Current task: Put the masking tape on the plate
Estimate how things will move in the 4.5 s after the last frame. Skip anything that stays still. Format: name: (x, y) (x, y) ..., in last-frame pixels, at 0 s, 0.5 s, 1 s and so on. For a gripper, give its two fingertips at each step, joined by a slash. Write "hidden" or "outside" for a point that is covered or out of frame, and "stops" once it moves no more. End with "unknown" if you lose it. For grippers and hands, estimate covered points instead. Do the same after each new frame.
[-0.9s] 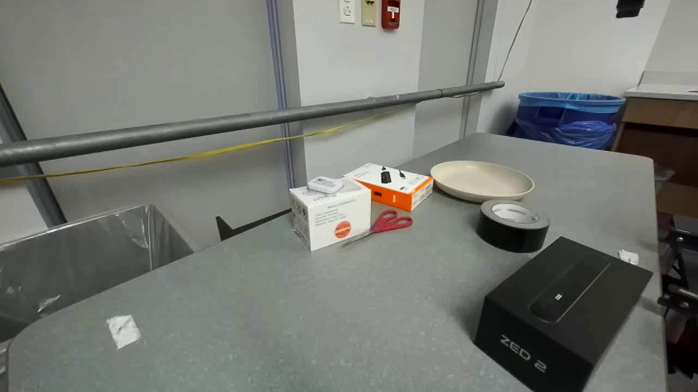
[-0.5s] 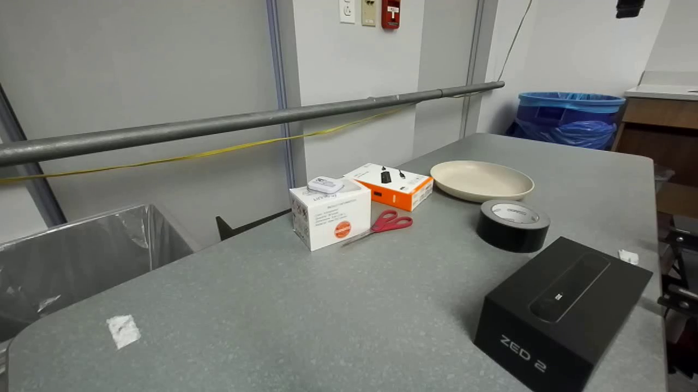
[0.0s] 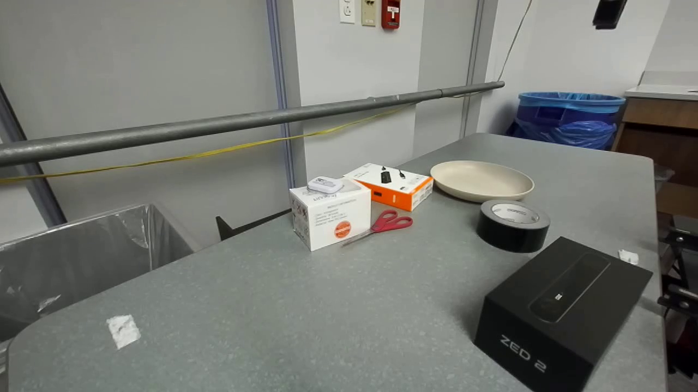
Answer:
black tape roll: (514, 225) (514, 225) (514, 225) (514, 225) (514, 225) (512, 222) (510, 219) (489, 164) (476, 159) (466, 174)
robot gripper: (603, 25)/(607, 28) (572, 108)/(582, 101) (549, 167)/(562, 153) (537, 190)/(553, 174) (526, 212)/(543, 195) (520, 214)/(532, 203) (515, 216)/(521, 210) (499, 160)/(505, 158) (485, 156)/(495, 156) (472, 170)/(487, 172)

